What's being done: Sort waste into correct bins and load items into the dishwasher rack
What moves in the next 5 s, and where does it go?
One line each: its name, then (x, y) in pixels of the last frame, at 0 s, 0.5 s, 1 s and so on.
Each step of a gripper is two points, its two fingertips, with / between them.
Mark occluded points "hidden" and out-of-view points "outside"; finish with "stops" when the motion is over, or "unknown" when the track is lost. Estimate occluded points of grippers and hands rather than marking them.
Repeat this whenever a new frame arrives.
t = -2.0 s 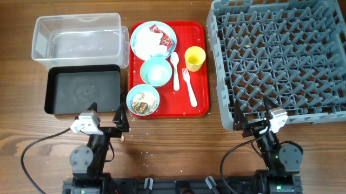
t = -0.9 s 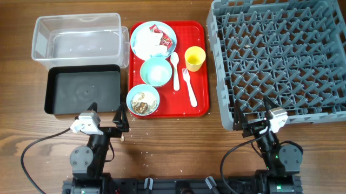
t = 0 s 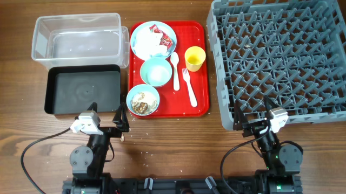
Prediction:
crumpled white napkin: (148, 40) (148, 40) (148, 40) (148, 40) (148, 40) (148, 40) hidden hidden hidden (103, 39) (103, 39)
robot's left gripper: (95, 103)/(121, 103) (97, 96)/(124, 102) (95, 43)/(127, 53) (131, 0)/(157, 11) (143, 20)/(163, 32) (147, 34)/(165, 45) (155, 41)/(162, 46) (151, 24)/(151, 24) (108, 11)/(110, 11) (110, 21)/(129, 21) (143, 44)/(161, 42)
robot's right gripper: (237, 103)/(264, 96) (237, 103)/(266, 92) (245, 93)/(281, 78) (239, 70)/(268, 58) (230, 69)/(255, 63) stops

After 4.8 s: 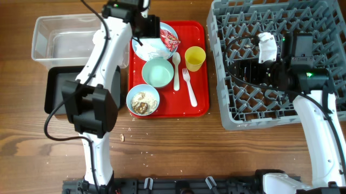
thin white tissue: (151, 50) (151, 50) (152, 50) (125, 35) (103, 43) (102, 42) (102, 41) (102, 41) (102, 41) (102, 41) hidden
red wrapper: (167, 38) (167, 38) (167, 38) (167, 38) (167, 38) (167, 38) (166, 40) (164, 43) (137, 38) (101, 37) hidden
robot's left gripper: (139, 33)/(158, 32) (143, 52)/(162, 50) (155, 49)/(155, 49) (112, 12)/(112, 12) (99, 30)/(122, 20) (151, 21)/(176, 19) (152, 36)/(174, 34) (161, 40)/(161, 40) (133, 15)/(133, 15) (88, 35)/(105, 29) (108, 51)/(130, 45)

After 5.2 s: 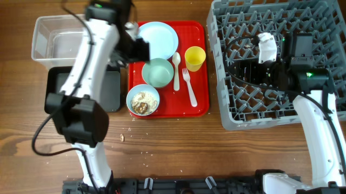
light blue bowl: (143, 100) (143, 100) (141, 99) (127, 87) (101, 74) (86, 65) (84, 60) (105, 61) (142, 86) (148, 93) (150, 98)
rice and food scraps: (143, 103) (143, 103) (142, 103) (127, 90) (100, 81) (82, 88) (85, 91) stops
robot's left gripper: (129, 67)/(150, 65) (149, 92)/(165, 93) (157, 100)/(157, 100) (150, 85)/(150, 85) (105, 71)/(105, 71) (79, 64)/(79, 64) (75, 56)/(75, 56) (89, 56)/(89, 56) (151, 83)/(152, 83) (162, 97)/(164, 97) (168, 90)/(179, 92)

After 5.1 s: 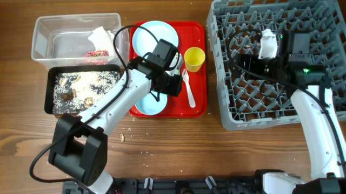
red wrapper: (96, 54) (96, 54) (96, 54) (96, 54) (96, 54) hidden hidden hidden hidden hidden (82, 55)
yellow cup: (195, 58) (195, 58) (195, 58) (195, 58) (200, 57) (180, 31) (185, 39) (188, 38) (212, 45) (242, 71) (245, 93)
clear plastic bin: (80, 41) (80, 41) (80, 41) (80, 41) (80, 41) (80, 41) (80, 41) (80, 41) (80, 41) (78, 41) (70, 41)
robot's left gripper: (169, 87)/(180, 90) (156, 42)/(169, 42) (177, 46)/(190, 49) (184, 54)/(190, 56) (193, 55)/(193, 55) (171, 33)/(171, 33) (180, 39)/(180, 39) (180, 40)/(180, 39) (173, 35)/(175, 32) (125, 44)/(144, 38) (106, 50)/(130, 42)
robot's right gripper: (228, 63)/(252, 64) (212, 52)/(235, 53) (228, 52)/(250, 59) (228, 55)/(251, 62) (228, 56)/(251, 63) (215, 39)/(233, 37) (188, 48)/(196, 38) (188, 48)/(192, 42) (221, 45)/(227, 47) (250, 81)/(265, 88) (242, 101)/(259, 106)

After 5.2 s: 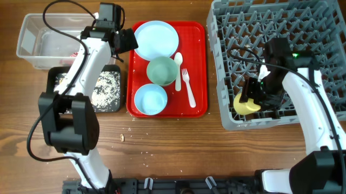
light blue bowl: (151, 99) (151, 99) (152, 99) (156, 97) (184, 62) hidden hidden (234, 21) (229, 29) (228, 29) hidden
yellow cup: (247, 104) (242, 106) (239, 108) hidden (239, 108) stops
mint green bowl: (162, 71) (162, 71) (163, 71) (167, 70) (169, 70) (169, 70) (169, 70) (169, 70) (169, 70) (169, 70) (179, 60)
robot's left gripper: (106, 50)/(130, 43) (94, 33)/(123, 25) (57, 37)/(86, 23) stops
robot's right gripper: (242, 101)/(259, 107) (237, 89)/(259, 96) (172, 72)/(192, 71) (167, 100)/(167, 100) (186, 73)/(186, 73) (263, 4)/(263, 4) (258, 9)/(258, 9) (232, 19)/(250, 14) (214, 23)/(235, 14) (173, 62)/(197, 59) (176, 79)/(189, 81)

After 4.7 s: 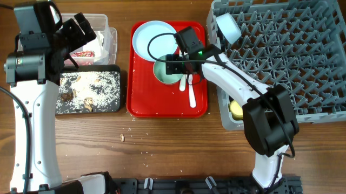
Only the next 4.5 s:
mint green bowl: (169, 70) (187, 54) (205, 39) (230, 30) (261, 41) (254, 46) (251, 50) (255, 51) (260, 52) (259, 53)
robot's right gripper: (169, 68)/(189, 67) (178, 78)/(184, 79) (182, 78)/(183, 78) (264, 33)/(264, 34) (273, 48)/(273, 48) (256, 48)/(256, 48) (259, 46)/(259, 46) (265, 49)/(265, 49) (266, 49)/(266, 48) (265, 46)/(265, 46)

